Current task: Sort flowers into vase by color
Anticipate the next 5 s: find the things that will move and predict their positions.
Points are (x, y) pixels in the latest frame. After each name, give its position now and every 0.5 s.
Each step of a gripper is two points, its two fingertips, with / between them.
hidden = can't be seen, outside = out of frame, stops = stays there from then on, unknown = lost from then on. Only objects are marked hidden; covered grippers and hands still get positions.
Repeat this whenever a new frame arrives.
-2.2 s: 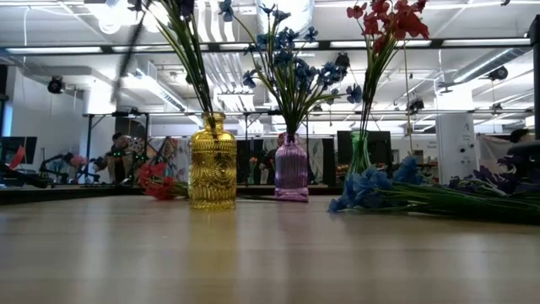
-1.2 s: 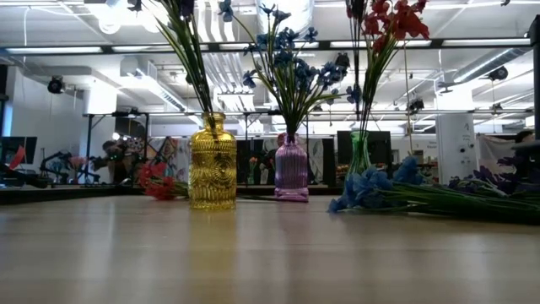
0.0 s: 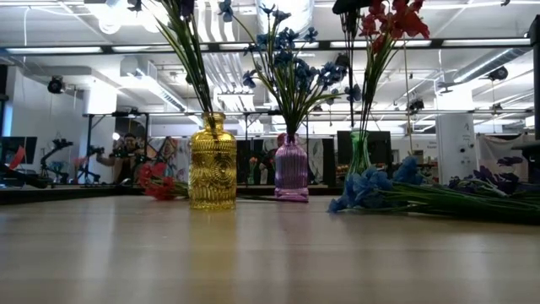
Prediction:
red flower bunch: (350, 44) (354, 49) (354, 52) (354, 55) (352, 56) (348, 56) (345, 57) (348, 61) (352, 66) (354, 69) (354, 69)
robot's right gripper: (334, 12)/(335, 12) (338, 20)/(338, 20) (339, 26)/(339, 26) (339, 31)/(340, 32) (335, 33)/(348, 36) (328, 26)/(349, 34) (335, 33)/(353, 37) (339, 36)/(351, 40) outside/(359, 14) outside outside

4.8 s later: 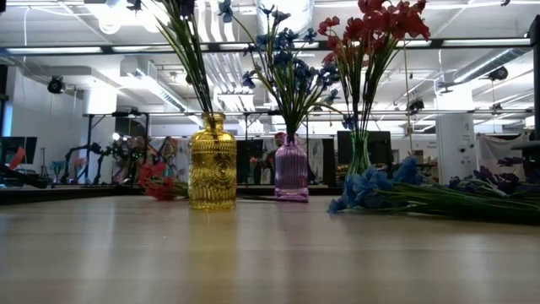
purple flower bunch: (503, 182) (503, 182) (503, 182) (503, 182) (499, 159) (490, 103) (481, 47) hidden hidden (263, 25) (243, 30)
purple flower bunch: (484, 187) (484, 187) (484, 187) (484, 187) (483, 182) (480, 169) (477, 156) (470, 179) (467, 187) stops
robot's right gripper: outside outside (535, 60)/outside outside outside outside outside outside outside outside outside

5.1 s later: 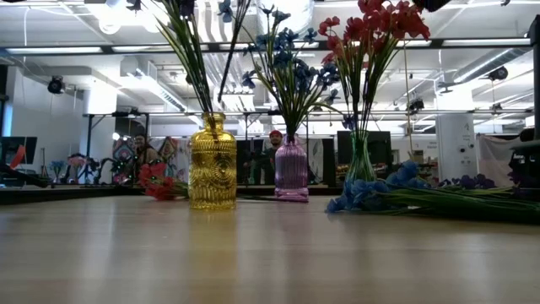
purple flower bunch: (236, 32) (232, 37) (231, 40) (233, 45) (233, 51) (231, 56) stops
robot's right gripper: outside outside outside (232, 0)/(233, 1) (226, 12)/(234, 19) (223, 34)/(242, 48) (246, 33)/(266, 42) outside/(324, 26) (458, 65)/(460, 98) (511, 165)/(511, 168) (523, 213)/(517, 203)

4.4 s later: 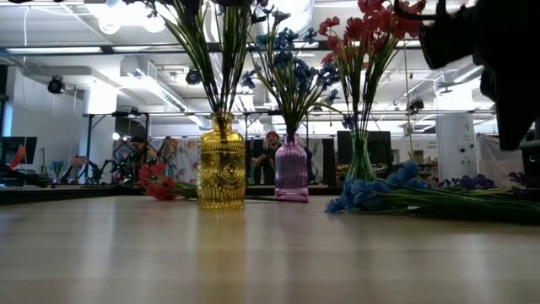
blue flower bunch: (430, 198) (429, 198) (428, 198) (428, 198) (424, 195) (422, 123) hidden hidden hidden hidden hidden
robot's right gripper: (513, 140)/(514, 150) (526, 217)/(520, 205) (522, 222)/(518, 211) (528, 230)/(523, 218) (524, 230)/(524, 229) (496, 139)/(496, 139) (452, 39)/(452, 41) outside outside outside outside

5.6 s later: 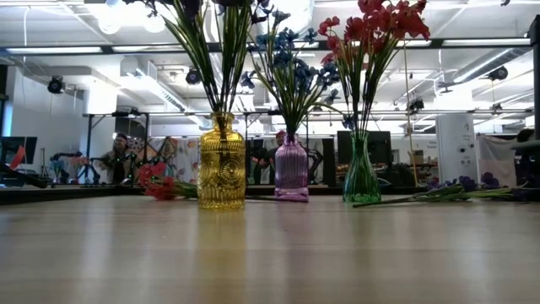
blue flower bunch: hidden hidden hidden hidden hidden hidden hidden (323, 23) (330, 28) (330, 33) (323, 38)
robot's right gripper: outside outside outside outside outside outside (306, 21)/(306, 22) (317, 35)/(317, 35) (317, 56)/(317, 57) (313, 67)/(313, 67) (305, 57)/(305, 58)

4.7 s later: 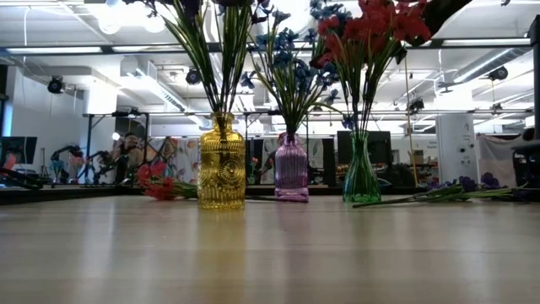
blue flower bunch: (329, 35) (318, 39) (307, 41) (286, 29) (276, 29) (277, 41) (278, 51) (279, 55) (280, 58) (280, 61) (280, 62)
robot's right gripper: (311, 64)/(311, 64) (298, 52)/(298, 52) (290, 61)/(290, 61) (294, 32)/(294, 32) (271, 32)/(271, 33) (264, 45)/(264, 45) (262, 59)/(262, 59) (262, 65)/(262, 65) (265, 70)/(265, 71) stops

